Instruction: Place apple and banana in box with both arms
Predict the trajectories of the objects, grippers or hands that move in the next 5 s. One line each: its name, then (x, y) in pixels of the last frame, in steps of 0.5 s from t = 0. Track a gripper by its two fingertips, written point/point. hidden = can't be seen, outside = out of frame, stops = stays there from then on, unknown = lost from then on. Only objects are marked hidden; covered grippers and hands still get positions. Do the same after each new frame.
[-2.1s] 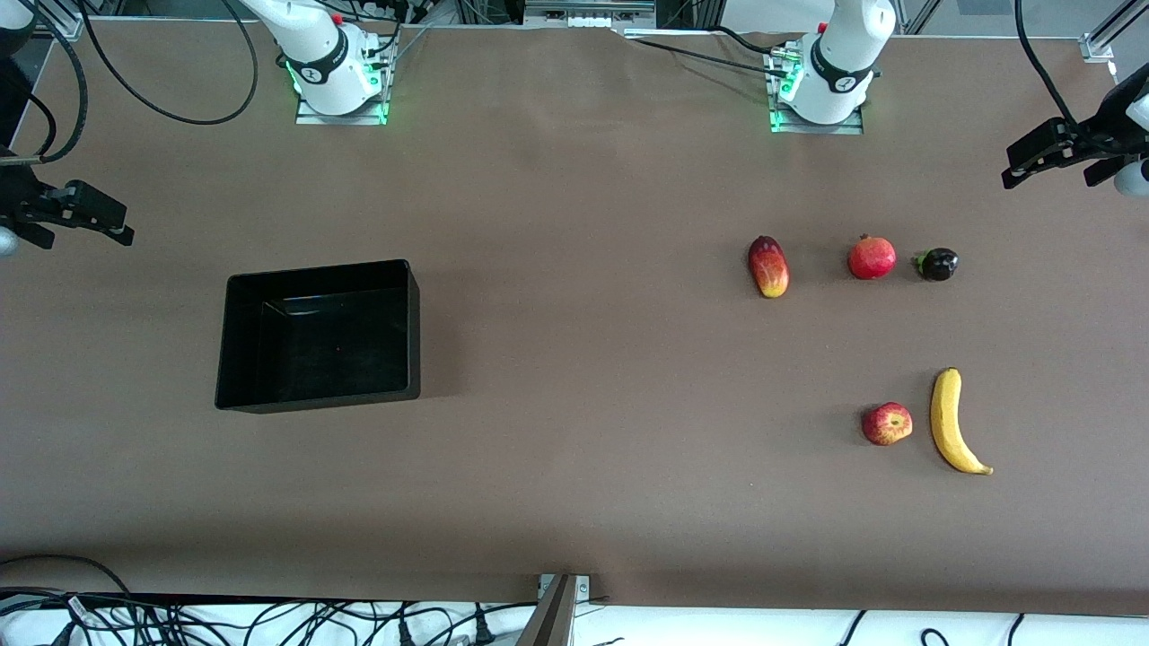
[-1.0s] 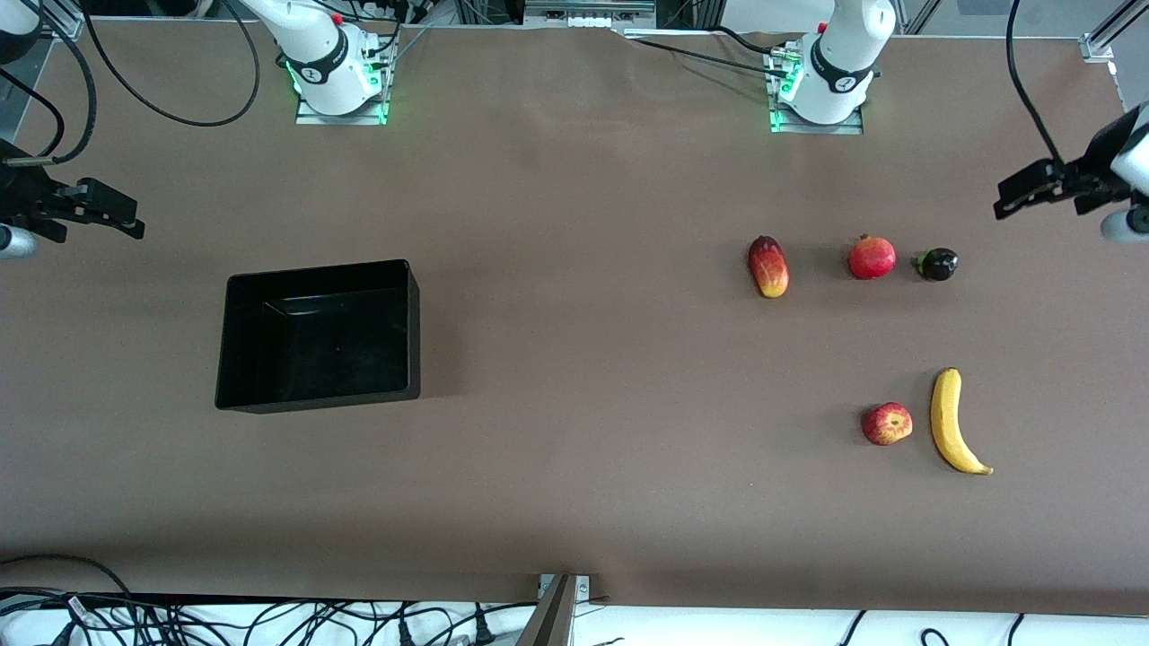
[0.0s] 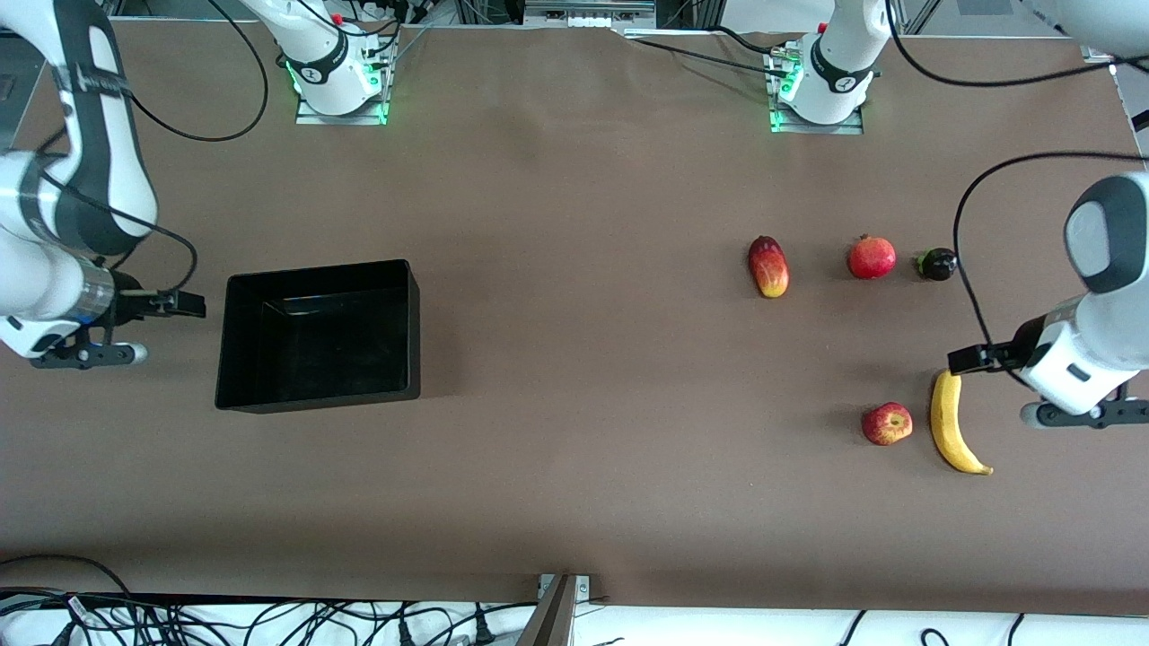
black box: (320, 336) (320, 336) (317, 336) (329, 344) (401, 355) (566, 346) (642, 367) (673, 361) stops
red-yellow apple: (887, 424) (887, 424) (887, 424) (887, 424) (887, 424) (885, 419) (841, 373) (732, 324) (704, 316) hidden hidden
robot's left gripper: (954, 368)/(1017, 364) (921, 407)/(977, 403) (890, 430)/(941, 425) (861, 436)/(909, 429) (864, 436)/(901, 429) (867, 438)/(899, 431) (833, 382)/(867, 370) (706, 335)/(742, 324) (681, 330)/(716, 321) (635, 336)/(668, 331) (630, 346)/(661, 342)
robot's right gripper: (143, 313)/(199, 311) (180, 324)/(229, 323) (204, 325)/(238, 325) (234, 333)/(237, 333) (300, 345)/(303, 345) (471, 325)/(473, 325) (558, 342)/(561, 342) (580, 332)/(592, 333) (527, 344)/(572, 349) (382, 351)/(439, 355) (213, 339)/(278, 330)

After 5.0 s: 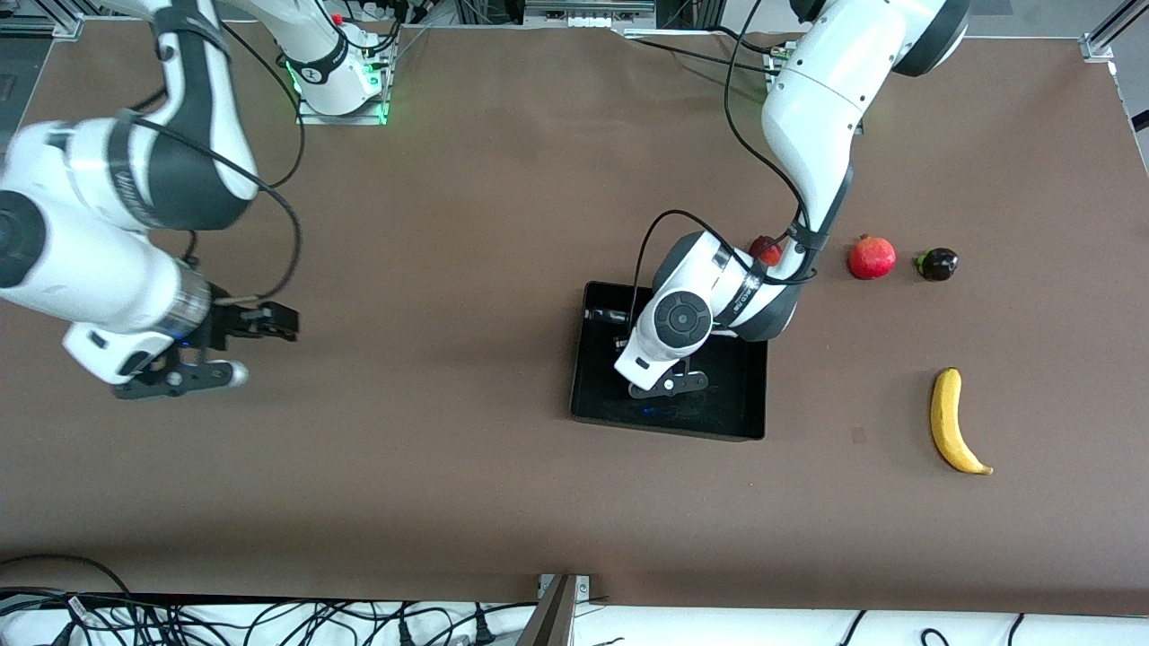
yellow banana: (953, 425) (953, 425) (953, 425) (953, 425) (953, 425) (955, 423) (957, 420) (959, 416) (879, 399) (796, 380) (712, 362)
robot's left gripper: (630, 346)/(661, 341) (629, 352)/(674, 344) (673, 368)/(723, 352) (798, 408)/(850, 393) (892, 420)/(947, 411) (926, 427)/(980, 426) (925, 432)/(977, 434) (935, 426)/(956, 427) (872, 394)/(891, 392) (709, 351)/(728, 346) (686, 372)/(703, 367)
robot's right gripper: (221, 341)/(286, 333) (128, 290)/(197, 278) (68, 235)/(139, 228) (49, 241)/(123, 235) (50, 243)/(123, 237) stops

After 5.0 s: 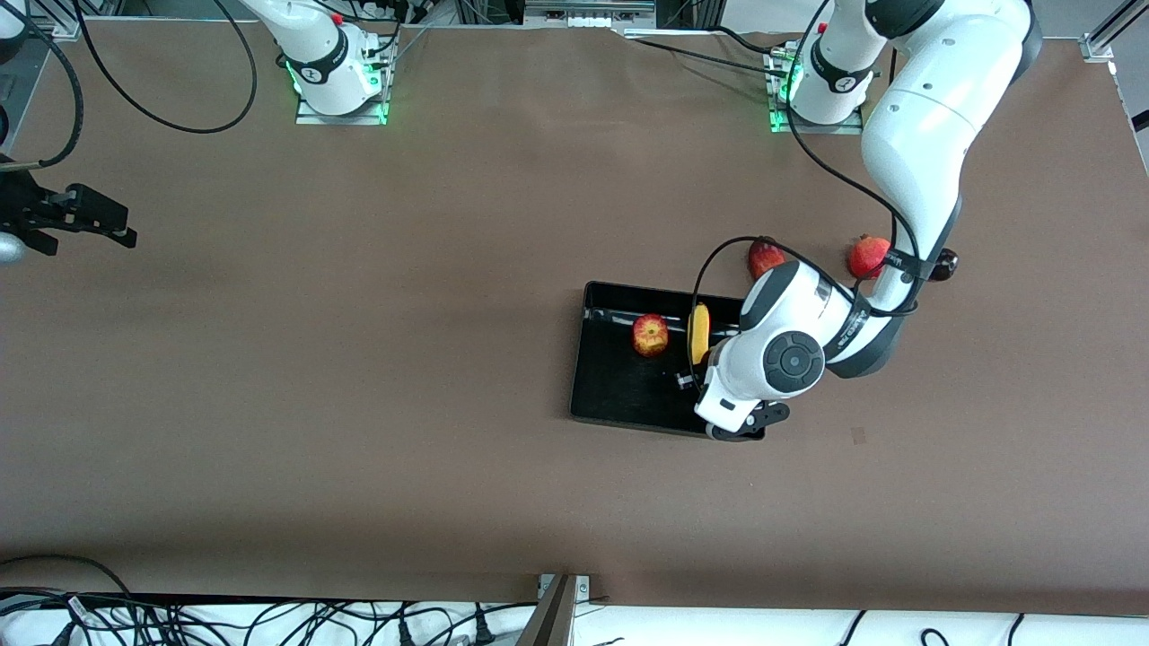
robot's left gripper: (687, 374)/(704, 369) (680, 384)/(696, 379) (681, 390)/(701, 384) (676, 389)/(721, 374) (715, 364)/(767, 346) (813, 324)/(869, 296) (933, 272)/(998, 250) (980, 226)/(1051, 206) (1006, 227)/(1078, 210) (1007, 221)/(1081, 215) (1000, 219)/(1072, 218)

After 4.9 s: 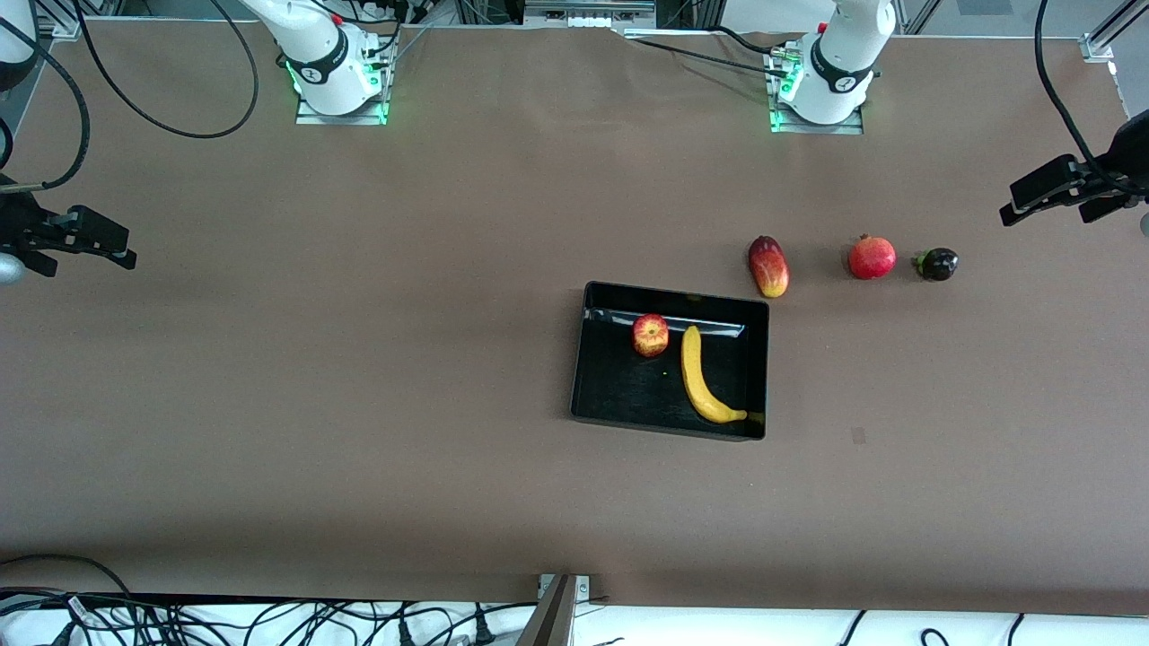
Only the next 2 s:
robot's left gripper: (1003, 220)/(1076, 217) (985, 219)/(1057, 216) (980, 219)/(1051, 215) (983, 220)/(1054, 215) (999, 224)/(1076, 217)

